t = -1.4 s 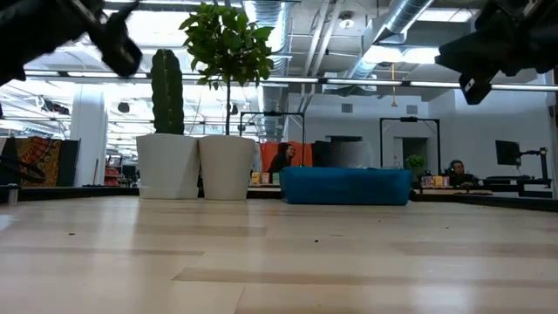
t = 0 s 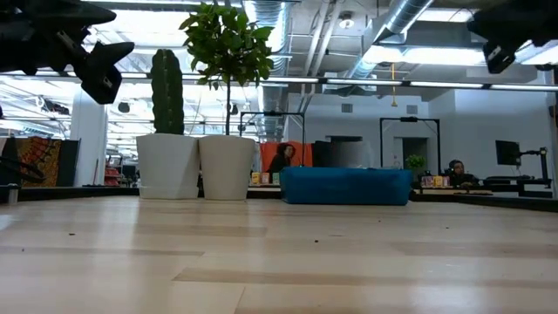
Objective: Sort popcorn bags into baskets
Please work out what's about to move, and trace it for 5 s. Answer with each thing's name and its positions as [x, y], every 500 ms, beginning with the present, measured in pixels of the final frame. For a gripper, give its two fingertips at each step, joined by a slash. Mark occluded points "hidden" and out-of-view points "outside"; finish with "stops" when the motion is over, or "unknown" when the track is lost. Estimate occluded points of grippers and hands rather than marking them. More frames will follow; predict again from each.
robot's left gripper: [137, 46]/[120, 18] [136, 50]/[119, 23] [143, 71]/[131, 48] [140, 87]/[132, 62] stops
robot's right gripper: [474, 18]/[466, 29] [452, 64]/[444, 73] [448, 70]/[442, 78] stops

